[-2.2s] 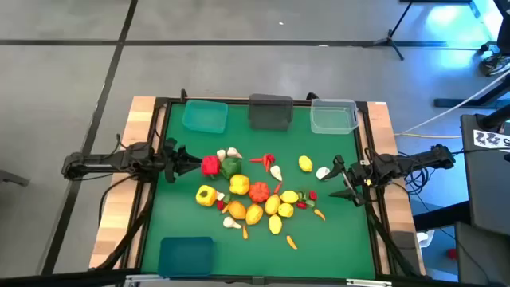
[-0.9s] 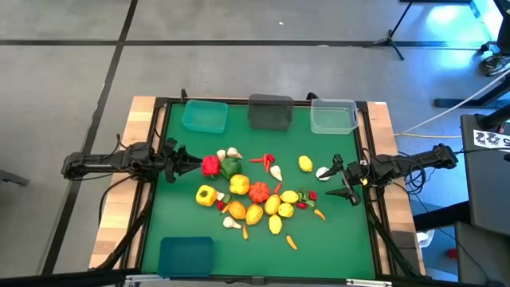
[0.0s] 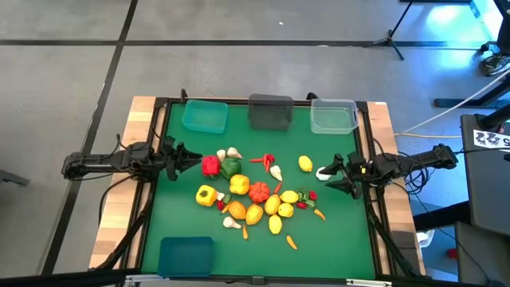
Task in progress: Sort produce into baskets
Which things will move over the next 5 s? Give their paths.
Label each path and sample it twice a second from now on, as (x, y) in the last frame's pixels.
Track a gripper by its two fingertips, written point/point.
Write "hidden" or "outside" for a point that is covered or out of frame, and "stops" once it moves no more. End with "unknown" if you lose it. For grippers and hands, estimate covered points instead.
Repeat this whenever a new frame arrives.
robot's left gripper: (202, 156)/(201, 161) (201, 152)/(201, 154) (186, 136)/(181, 138) (183, 123)/(180, 126) (198, 126)/(197, 131) stops
robot's right gripper: (324, 182)/(319, 171) (328, 153)/(324, 149) (356, 139)/(346, 132) (349, 136)/(355, 125) (329, 176)/(339, 160) (323, 176)/(334, 162) (320, 178)/(331, 165) (322, 175)/(331, 167) (318, 172)/(324, 166) (311, 141)/(319, 137) (329, 119)/(339, 117)

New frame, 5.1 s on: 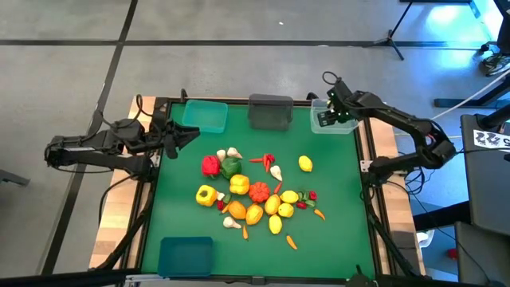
yellow lemon: (305, 163) (305, 163) (305, 163) (305, 163) hidden hidden hidden hidden (278, 104) (274, 112) (272, 120)
robot's right gripper: (328, 120)/(337, 118) (323, 117)/(336, 113) (304, 116)/(314, 109) (301, 154)/(312, 142) (303, 166)/(315, 155) (304, 170)/(314, 162) (302, 164)/(308, 160) (280, 133)/(286, 128) (278, 112)/(285, 108) (276, 116)/(286, 108) (281, 145)/(284, 133)

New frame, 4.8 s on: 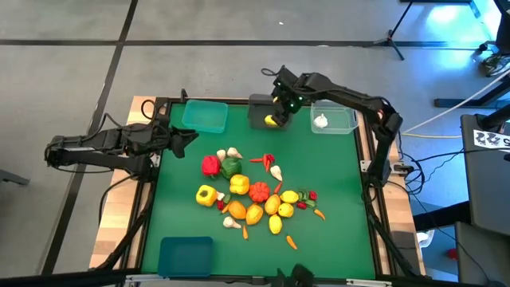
yellow lemon: (289, 197) (289, 197) (289, 197) (289, 197) (289, 197) (289, 198) (289, 197) (289, 187) (285, 148) (281, 108) (284, 103)
robot's right gripper: (276, 122)/(284, 112) (290, 176)/(288, 160) (297, 192)/(297, 177) (288, 198)/(287, 183) (289, 207)/(288, 191) (288, 208)/(288, 193) (288, 203)/(289, 191) (289, 199)/(290, 192) (280, 155)/(283, 147) (278, 107)/(283, 102) (279, 111)/(286, 104)

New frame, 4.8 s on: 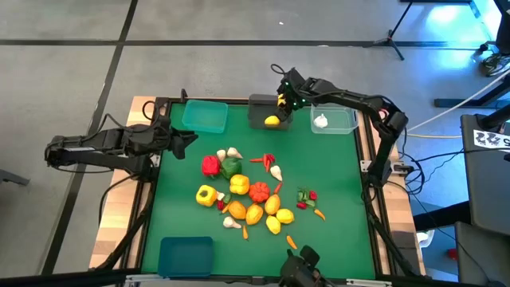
robot's right gripper: (280, 110)/(285, 105) (279, 110)/(287, 102) (276, 143)/(278, 133) (294, 206)/(294, 193) (287, 215)/(288, 200) (282, 226)/(284, 207) (281, 225)/(285, 208) (282, 217)/(288, 200) (289, 218)/(289, 198) (299, 218)/(295, 199) (297, 220)/(291, 201)

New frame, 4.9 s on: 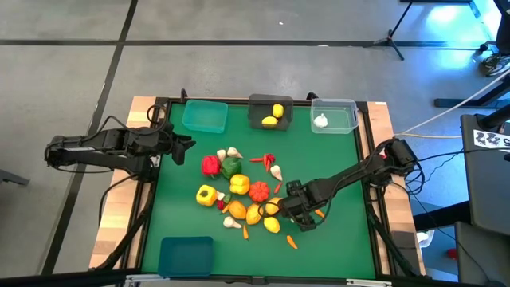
yellow lemon: hidden (294, 217) (289, 202) (285, 179) (283, 143) (282, 114) (283, 115) (284, 118) stops
robot's right gripper: (297, 219)/(292, 201) (296, 218)/(292, 206) (290, 214)/(289, 203) (281, 170)/(281, 159) (282, 117)/(286, 107) (280, 120)/(284, 111) (282, 121)/(287, 111) (280, 121)/(286, 109) (270, 172)/(267, 157) (276, 211)/(267, 197) (278, 215)/(271, 202)

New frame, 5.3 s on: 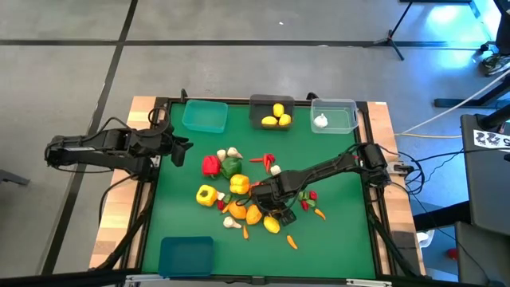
orange mango: hidden hidden (261, 132) (263, 116) (265, 101) (263, 104) (262, 108) stops
robot's right gripper: (277, 215)/(271, 204) (275, 209)/(270, 199) (261, 149)/(262, 139) (255, 107)/(260, 98) (260, 110)/(265, 103) (259, 108)/(266, 98) (257, 118)/(261, 108) (251, 174)/(249, 160) (261, 215)/(253, 200) (255, 223)/(247, 209) (258, 225)/(251, 211)

